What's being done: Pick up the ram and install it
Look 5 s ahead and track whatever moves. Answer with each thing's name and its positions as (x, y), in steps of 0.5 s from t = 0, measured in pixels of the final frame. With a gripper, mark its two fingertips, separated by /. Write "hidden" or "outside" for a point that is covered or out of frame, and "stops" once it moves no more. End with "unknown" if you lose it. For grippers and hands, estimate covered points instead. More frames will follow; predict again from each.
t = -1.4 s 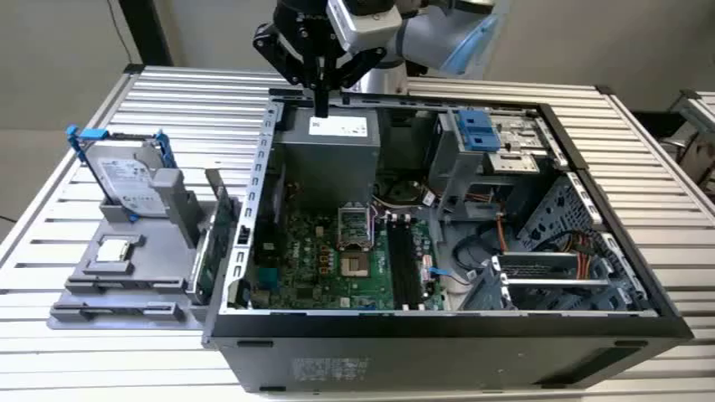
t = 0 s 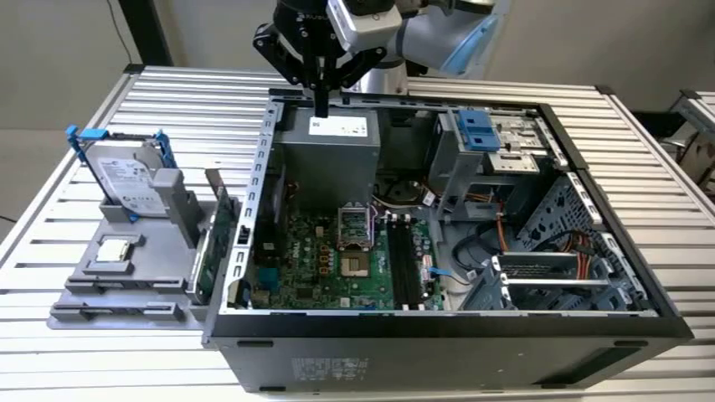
gripper: (322, 114)/(322, 114) (322, 114)/(322, 114) (320, 114)/(320, 114) (315, 114)/(315, 114) (307, 114)/(307, 114) (299, 114)/(299, 114) (289, 113)/(289, 113) (279, 113)/(279, 113) (269, 113)/(269, 113) (259, 113)/(259, 113) (249, 112)/(249, 112)

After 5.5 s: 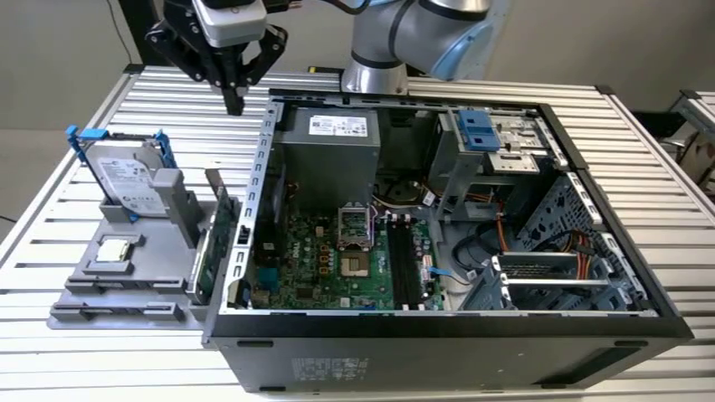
gripper: (238, 112)/(238, 112) (228, 112)/(228, 112) (216, 111)/(216, 111) (204, 111)/(204, 111) (191, 111)/(191, 111) (179, 110)/(179, 110) (169, 110)/(169, 110) (158, 110)/(158, 110) (146, 109)/(146, 109) (135, 109)/(135, 109) (125, 109)/(125, 109)

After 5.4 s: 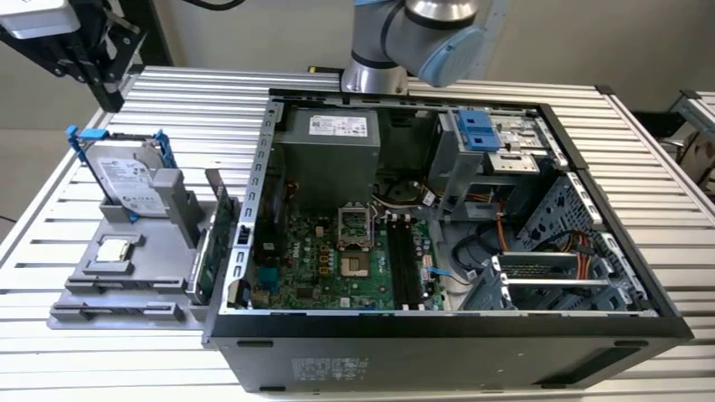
gripper: (116, 108)/(116, 108) (104, 108)/(104, 108) (99, 108)/(99, 108) (97, 108)/(97, 108) (95, 110)/(95, 110) (91, 116)/(91, 116) (85, 124)/(85, 124) (76, 133)/(76, 133) (65, 144)/(65, 144) (54, 157)/(54, 157) (45, 169)/(45, 169)

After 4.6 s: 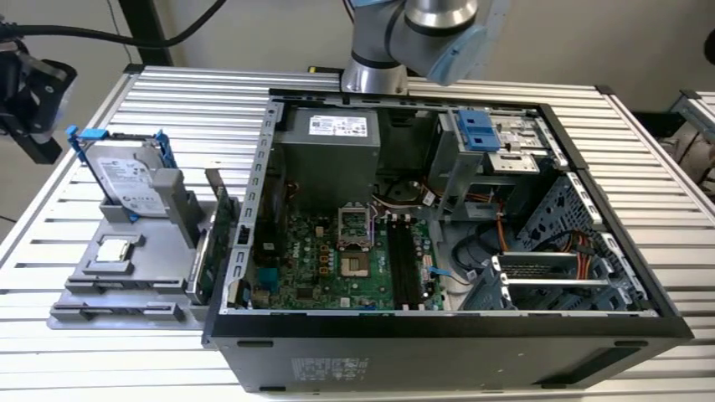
red office chair: (711, 47) (706, 50) (701, 51) (693, 48) (685, 45) (674, 48) (663, 50) (652, 53) stops
gripper: (52, 159)/(52, 159) (44, 171)/(44, 171) (35, 184)/(35, 184) (26, 197)/(26, 197) stops

